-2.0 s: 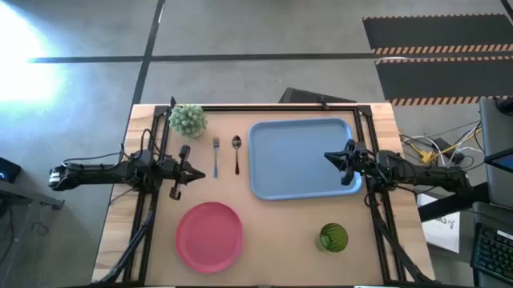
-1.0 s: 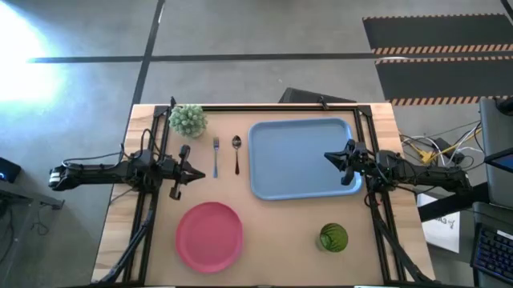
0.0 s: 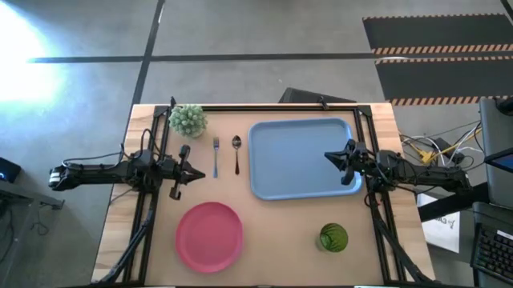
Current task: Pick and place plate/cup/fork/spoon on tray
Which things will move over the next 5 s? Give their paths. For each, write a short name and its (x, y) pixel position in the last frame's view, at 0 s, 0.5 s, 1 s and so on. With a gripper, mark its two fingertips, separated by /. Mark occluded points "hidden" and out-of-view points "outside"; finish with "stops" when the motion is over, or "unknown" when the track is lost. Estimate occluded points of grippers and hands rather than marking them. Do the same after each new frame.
robot's left gripper: (205, 177)/(205, 177) (205, 177)/(205, 177) (205, 177)/(205, 177) (173, 151)/(173, 151) (173, 142)/(173, 142) (177, 133)/(177, 133) (174, 136)/(174, 136) (177, 137)/(177, 137) (182, 138)/(182, 138) stops
robot's right gripper: (325, 156)/(325, 156) (325, 156)/(325, 156) (326, 155)/(326, 155) (333, 147)/(333, 147) (371, 136)/(371, 136) (334, 140)/(335, 139) (325, 183)/(327, 178) (341, 216)/(344, 211) (336, 227)/(339, 220) (336, 228)/(339, 221) (326, 229)/(329, 223)

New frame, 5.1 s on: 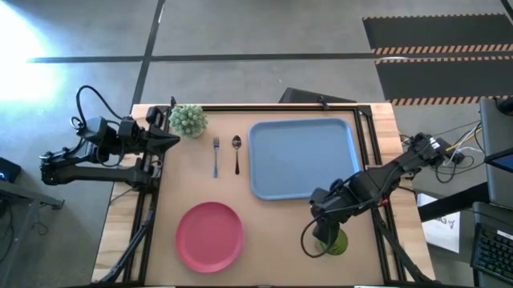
green cup: (332, 242) (332, 241) (332, 240) (328, 230) (319, 188) (330, 140) (343, 128) (337, 133) (337, 129) (333, 130) (338, 128)
robot's left gripper: (182, 138)/(182, 138) (182, 138)/(182, 138) (183, 139)/(183, 139) (184, 139)/(184, 139) (188, 140)/(188, 140) (193, 142)/(193, 142) stops
robot's right gripper: (325, 230)/(328, 224) (330, 233)/(333, 227) (332, 234)/(334, 228) (329, 231)/(329, 230) (324, 183)/(324, 183) (338, 129)/(338, 129) (352, 122)/(352, 122) (340, 133)/(340, 133) (339, 120)/(339, 120) (339, 124)/(339, 124) (343, 120)/(343, 120)

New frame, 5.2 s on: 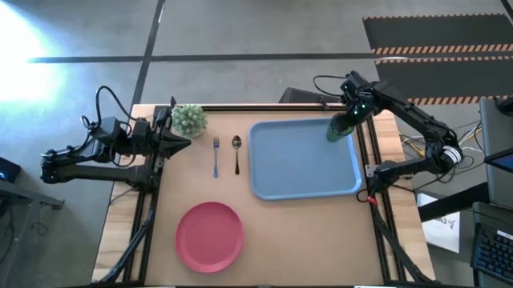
robot's left gripper: (193, 142)/(193, 142) (193, 142)/(193, 142) (193, 142)/(193, 142) (193, 142)/(193, 142) (193, 142)/(193, 142) (193, 142)/(193, 142) (201, 149)/(201, 149) (217, 171)/(217, 172) (218, 199)/(218, 204) (215, 209)/(215, 214) (221, 206)/(222, 212)
robot's right gripper: (344, 121)/(344, 121) (343, 123)/(343, 123) (342, 123)/(342, 123) (339, 123)/(340, 123) (339, 121)/(342, 119) (339, 107)/(344, 105) (329, 88)/(330, 85) (326, 111)/(325, 107) (315, 119)/(313, 115) stops

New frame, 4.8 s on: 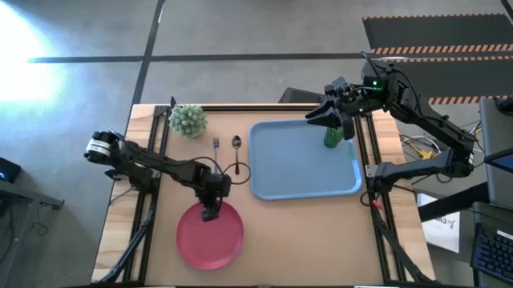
robot's left gripper: (217, 208)/(217, 214) (218, 198)/(219, 204) (208, 199)/(209, 204) (209, 203)/(209, 209) (211, 206)/(212, 211) (217, 207)/(217, 211) (212, 194)/(212, 199) (210, 199)/(211, 203) (211, 202)/(212, 206) (214, 204)/(215, 208) (214, 207)/(215, 209)

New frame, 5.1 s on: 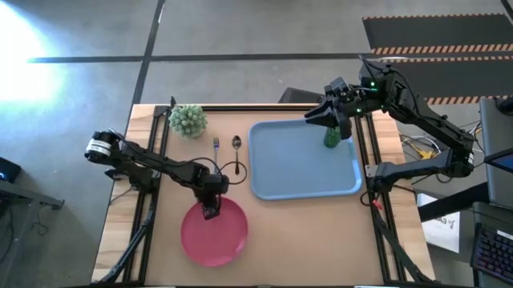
pink plate: (214, 231) (213, 232) (214, 231) (215, 230) (222, 225) stops
robot's left gripper: (215, 208)/(215, 209) (226, 201)/(226, 201) (223, 202)/(223, 202) (217, 198)/(219, 205) (207, 199)/(211, 205) (208, 195)/(212, 201) (215, 187)/(218, 194) (207, 192)/(210, 199) (213, 194)/(215, 201) (207, 195)/(210, 202) (210, 197)/(213, 202)

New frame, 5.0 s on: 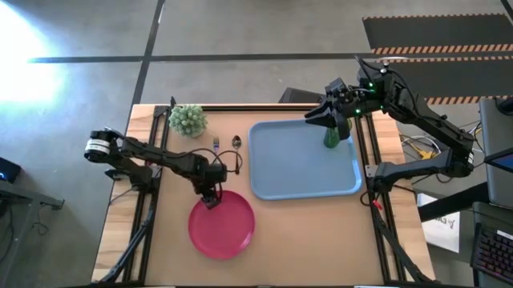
pink plate: (221, 224) (230, 225) (256, 194) (281, 164) (299, 152) (300, 163) (295, 165) stops
robot's left gripper: (210, 197)/(213, 202) (220, 199)/(220, 199) (252, 170)/(252, 170) (260, 136)/(260, 136) (274, 141)/(274, 141) (276, 149)/(276, 149) (269, 150)/(269, 150) (270, 149)/(271, 150) (273, 146)/(275, 148) (262, 139)/(264, 141) (221, 149)/(223, 150)

